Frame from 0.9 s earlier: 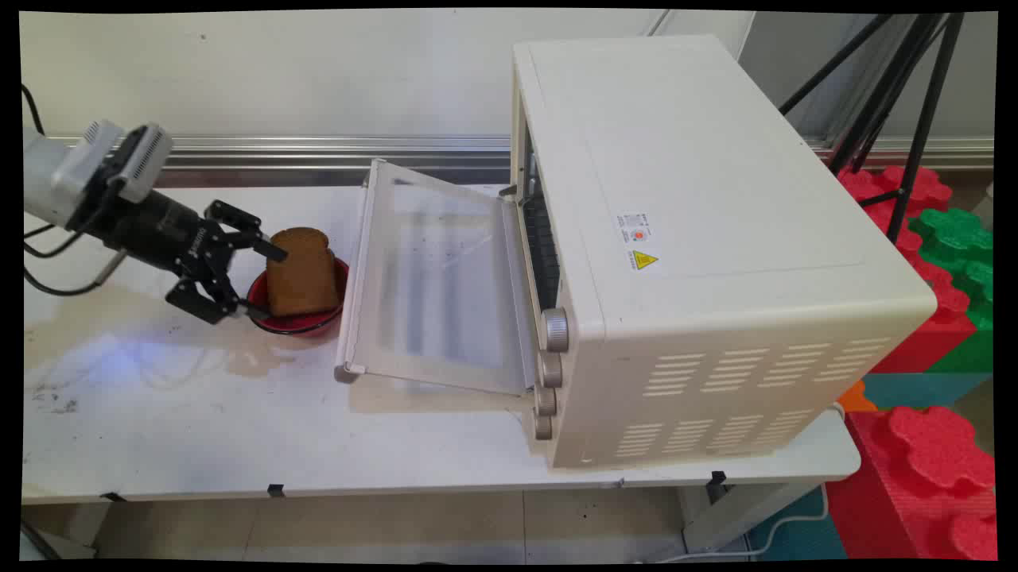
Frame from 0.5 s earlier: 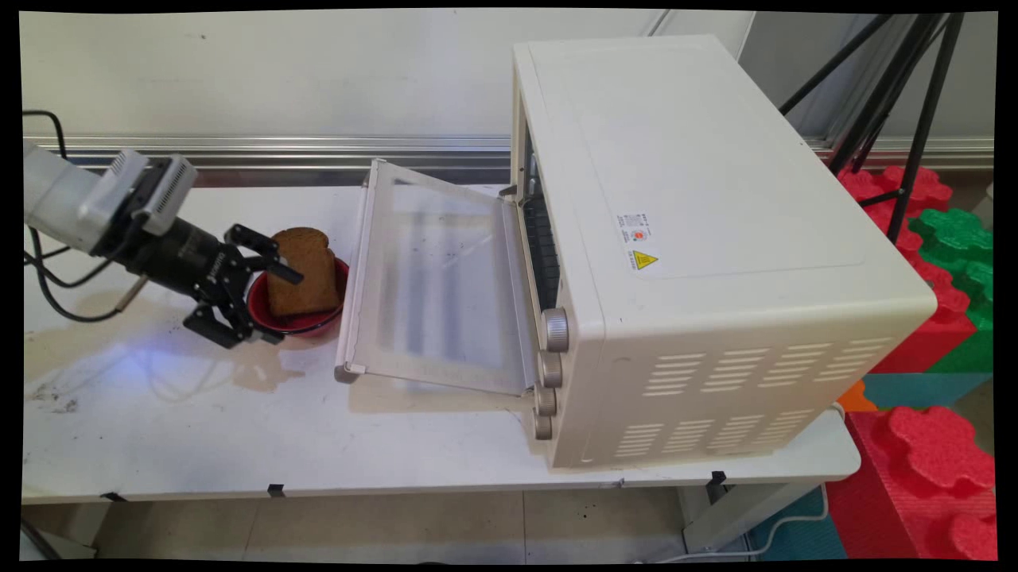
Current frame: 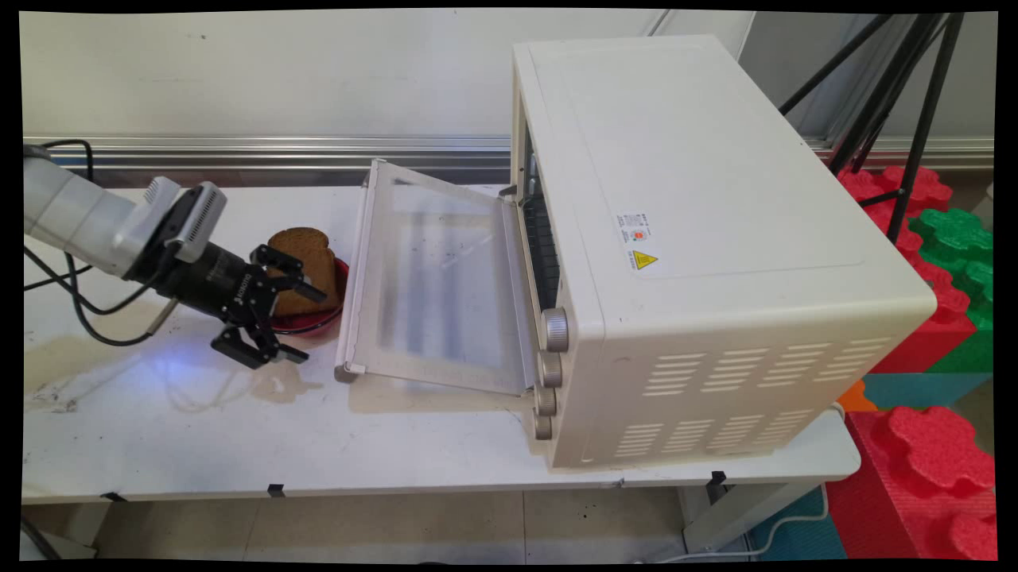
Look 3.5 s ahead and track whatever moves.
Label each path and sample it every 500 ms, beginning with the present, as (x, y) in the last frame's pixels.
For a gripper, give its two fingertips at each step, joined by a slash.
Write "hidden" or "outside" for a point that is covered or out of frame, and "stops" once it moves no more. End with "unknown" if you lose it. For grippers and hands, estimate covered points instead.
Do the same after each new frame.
glass toaster oven door: (436, 280) (436, 280) (436, 280) (436, 279) (437, 275) (444, 263) (453, 252) (461, 245)
black robot gripper: (324, 297)/(305, 357) (338, 308)/(323, 359) (345, 332)/(342, 340) (350, 322)/(347, 330) (356, 311)/(353, 319) (376, 288)/(373, 296) (399, 262)/(396, 271) (417, 243)/(414, 253)

